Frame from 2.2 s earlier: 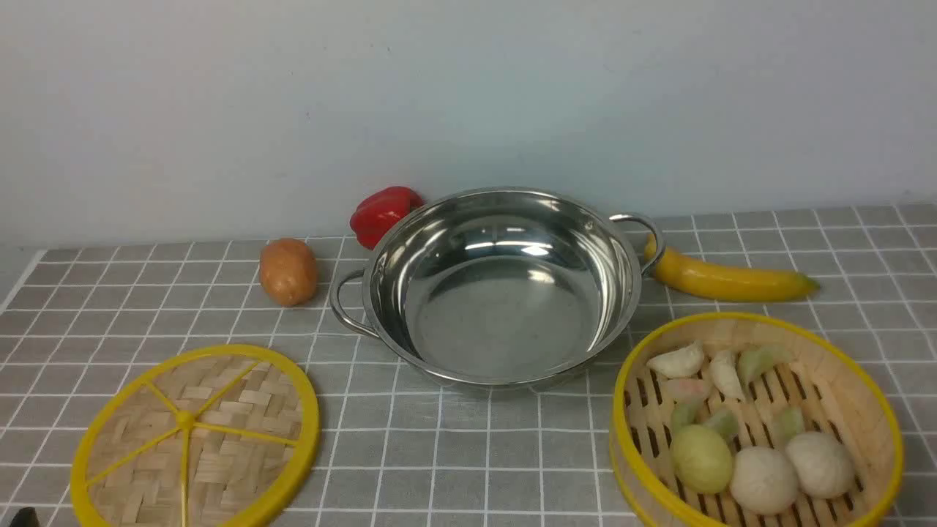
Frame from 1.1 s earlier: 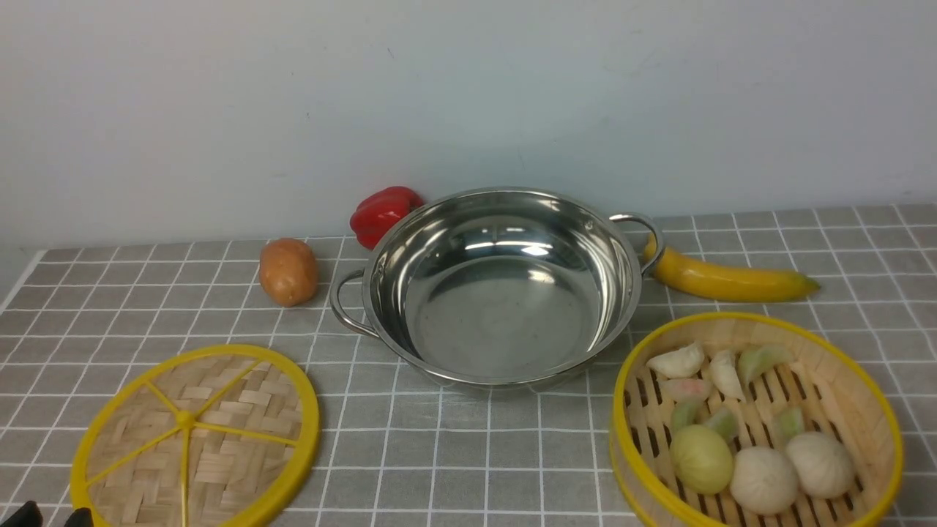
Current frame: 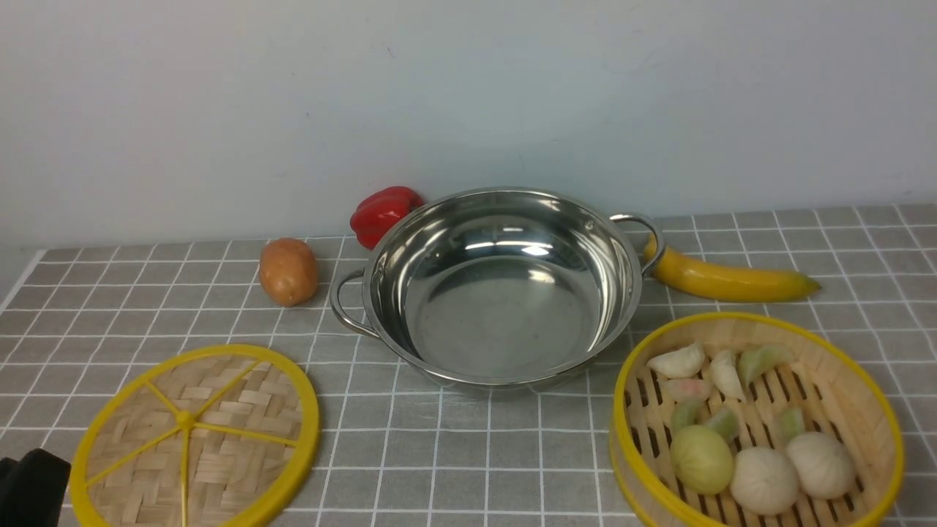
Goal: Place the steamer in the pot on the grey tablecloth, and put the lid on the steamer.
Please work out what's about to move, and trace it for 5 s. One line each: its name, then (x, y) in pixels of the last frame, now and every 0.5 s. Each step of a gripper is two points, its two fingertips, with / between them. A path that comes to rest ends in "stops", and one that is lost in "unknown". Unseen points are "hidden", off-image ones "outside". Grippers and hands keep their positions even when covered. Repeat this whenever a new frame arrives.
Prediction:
yellow-rimmed bamboo steamer with dumplings: (757, 436) (757, 436) (757, 436) (757, 436) (771, 452) (725, 412) (633, 329) (541, 245) (516, 247) (508, 271) (503, 278)
robot's left gripper: (29, 476)/(57, 470) outside/(11, 446) (44, 444)/(85, 441) (71, 363)/(113, 368) (48, 405)/(86, 405) (98, 409)/(132, 407) (152, 412)/(181, 408) (158, 414)/(187, 411) (157, 410)/(186, 407) (156, 403)/(184, 401) (178, 403)/(205, 401)
robot's right gripper: outside outside outside (897, 404)/(932, 403) (877, 436)/(899, 436) outside (827, 140)/(836, 140) (630, 194)/(637, 193) (598, 210)/(604, 209) (593, 250)/(599, 250) (582, 251)/(594, 250)

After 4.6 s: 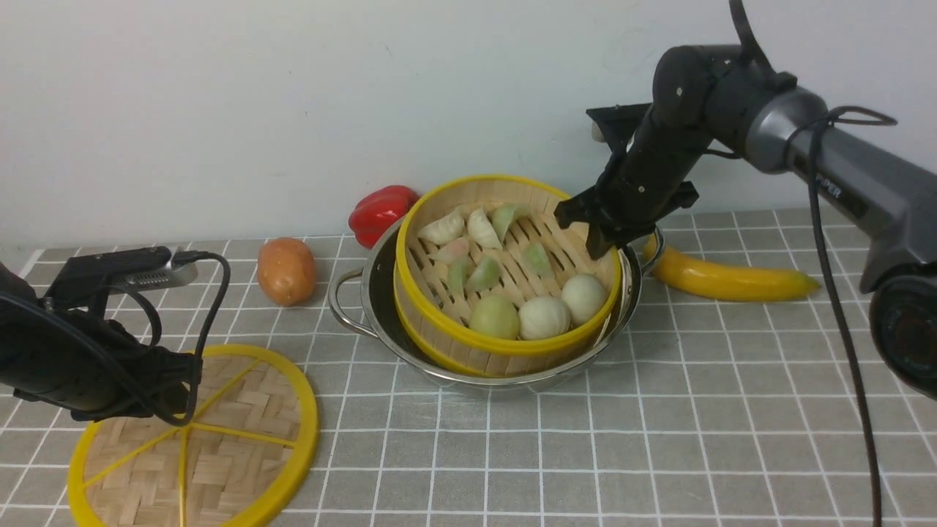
yellow-rimmed woven bamboo lid: (195, 442) (195, 442) (195, 442) (195, 442) (167, 415) (314, 259) (397, 233) (453, 247) (498, 260) stops
robot's left gripper: (156, 403)/(184, 400) (181, 407)/(209, 406) (177, 410)/(205, 410) (183, 418)/(203, 418) (169, 404)/(185, 405) (275, 187)/(290, 193) (459, 217)/(472, 225) (491, 228)/(503, 236) (499, 224)/(511, 232) (503, 232)/(515, 240) (505, 230)/(517, 238)
robot's right gripper: (593, 250)/(599, 250) (579, 251)/(594, 250) (574, 246)/(593, 246) (563, 239)/(597, 239) (600, 106)/(649, 101) (701, 122)/(762, 110) outside outside outside outside outside

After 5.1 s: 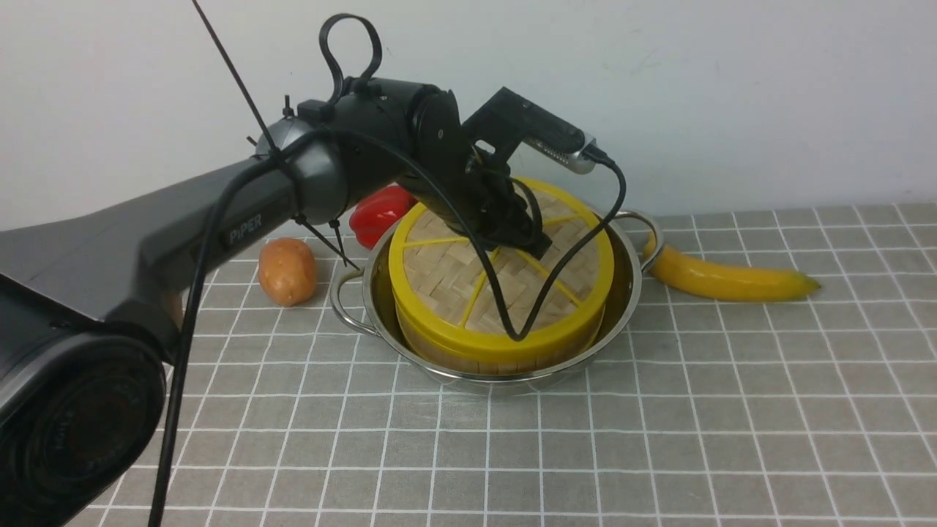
robot's left gripper: (505, 230)/(517, 238) (476, 185)/(511, 210) (441, 148)/(477, 172) (297, 37)/(297, 37) (235, 307)/(235, 307) (215, 280)/(220, 283) (105, 324)/(114, 329) (7, 486)/(21, 487) (8, 490)/(27, 491) stops

